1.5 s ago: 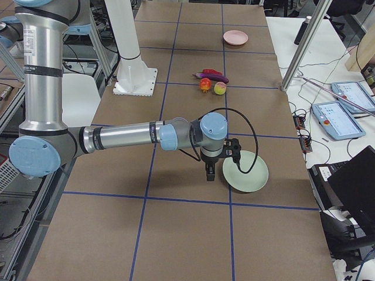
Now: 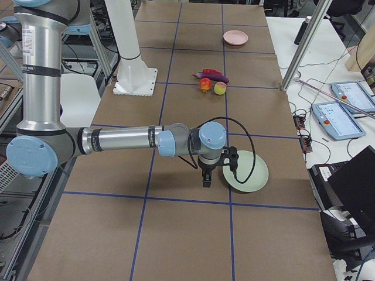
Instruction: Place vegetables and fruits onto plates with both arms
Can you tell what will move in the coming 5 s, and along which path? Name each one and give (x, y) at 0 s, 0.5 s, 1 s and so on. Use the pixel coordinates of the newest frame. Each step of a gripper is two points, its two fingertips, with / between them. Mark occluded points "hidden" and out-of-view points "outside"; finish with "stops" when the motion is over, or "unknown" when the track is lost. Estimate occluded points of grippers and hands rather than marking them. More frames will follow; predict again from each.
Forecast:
purple eggplant: (212, 77) (212, 77) (212, 77) (212, 77) (212, 77) (212, 77) (212, 77) (212, 76) (213, 75) (216, 65) (222, 48)
robot's left gripper: (203, 2)/(203, 5) (212, 17)/(211, 20) (213, 37)/(212, 40) (218, 55)/(217, 60) (223, 67)/(220, 73) (222, 73)/(218, 79) (222, 75)/(219, 81) (222, 78)/(219, 84) (221, 80)/(220, 84) (223, 68)/(222, 72) (228, 51)/(228, 55)
robot's right gripper: (205, 162)/(205, 182) (206, 154)/(206, 173) (204, 148)/(207, 167) (203, 146)/(207, 164) (202, 145)/(206, 163) (202, 146)/(205, 164) (202, 146)/(205, 164) (204, 144)/(207, 161) (207, 135)/(210, 153) (211, 125)/(212, 142) (213, 107)/(214, 122)

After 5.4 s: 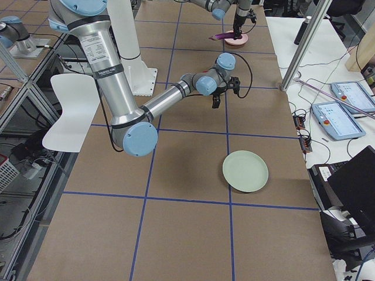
yellow-pink peach: hidden hidden (220, 88) (220, 88) (220, 88) (220, 88) (220, 88) (220, 88) (227, 94) (239, 103) (251, 111)
robot's left gripper: (233, 38)/(234, 41) (236, 32)/(238, 35) (236, 34)/(238, 37) (237, 34)/(240, 37) (237, 32)/(241, 37) (237, 32)/(241, 38) (237, 32)/(241, 38) (236, 32)/(241, 38) (238, 32)/(243, 38) (234, 43)/(240, 48) (224, 57)/(229, 61)
robot's right gripper: (213, 94)/(214, 108) (210, 87)/(210, 99) (208, 86)/(208, 98) (210, 86)/(210, 97) (221, 82)/(219, 94) (224, 81)/(220, 94) (221, 82)/(218, 94) (223, 82)/(219, 93) (223, 82)/(219, 92) (232, 79)/(227, 89) (252, 102)/(249, 114)

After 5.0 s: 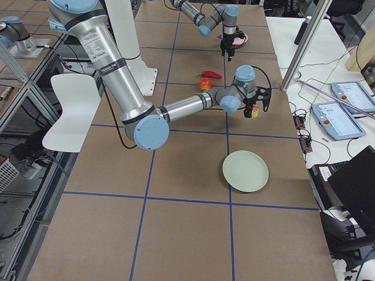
red chili pepper: (212, 74) (212, 74) (212, 74) (212, 75) (212, 76) (221, 64) (232, 48) (239, 35) stops
yellow-pink peach: (252, 112) (251, 146) (249, 173) (246, 181) stops
robot's left gripper: (223, 57)/(229, 62) (216, 63)/(221, 68) (211, 70)/(215, 76) (209, 71)/(211, 78) (209, 74)/(209, 78) (219, 65)/(220, 67) (230, 45)/(232, 47) (235, 34)/(237, 36) (233, 31)/(240, 36) stops
robot's right gripper: (253, 105)/(250, 116) (258, 145)/(256, 157) (251, 167)/(247, 180) (248, 168)/(245, 182) (252, 154)/(250, 169) (239, 119)/(238, 133) (223, 96)/(220, 109) (217, 89)/(214, 101) (212, 79)/(209, 91) (207, 76)/(203, 88) (206, 77)/(202, 89)

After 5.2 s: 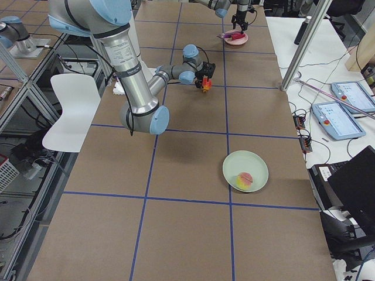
red pomegranate: (205, 84) (206, 85) (212, 90) (230, 108) (247, 125) (250, 147) (247, 162) hidden hidden (236, 159) (236, 159)
robot's left gripper: (234, 30)/(241, 35) (234, 30)/(241, 35) (234, 30)/(241, 35) (234, 29)/(242, 33) (231, 28)/(238, 31) (229, 26)/(236, 30) (228, 26)/(235, 29) (221, 22)/(225, 27) (215, 14)/(216, 19) (211, 7)/(211, 12) (208, 3)/(209, 8)
robot's right gripper: (206, 76)/(202, 88) (206, 78)/(202, 89) (208, 78)/(204, 87) (224, 81)/(220, 90) (245, 111)/(241, 120) (249, 149)/(244, 159) (247, 154)/(240, 167) (246, 148)/(242, 163) (236, 163)/(235, 182) (222, 178)/(224, 199) (213, 181)/(217, 201)

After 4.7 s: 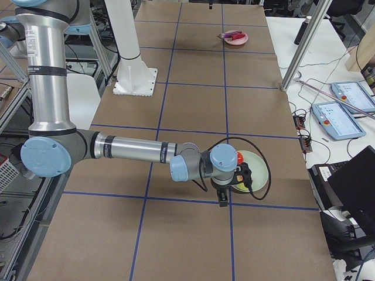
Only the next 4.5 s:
robot's left gripper: (210, 6)/(210, 10) (207, 3)/(208, 7) (206, 3)/(207, 7) outside/(208, 4) outside/(207, 0) outside/(205, 0) stops
robot's right gripper: (218, 181)/(221, 201) (212, 181)/(215, 201) (211, 167)/(214, 187) (210, 159)/(212, 178) (209, 159)/(212, 179) (208, 160)/(210, 180) (207, 163)/(209, 183) (205, 165)/(207, 185) (205, 164)/(207, 184) (206, 159)/(208, 179)

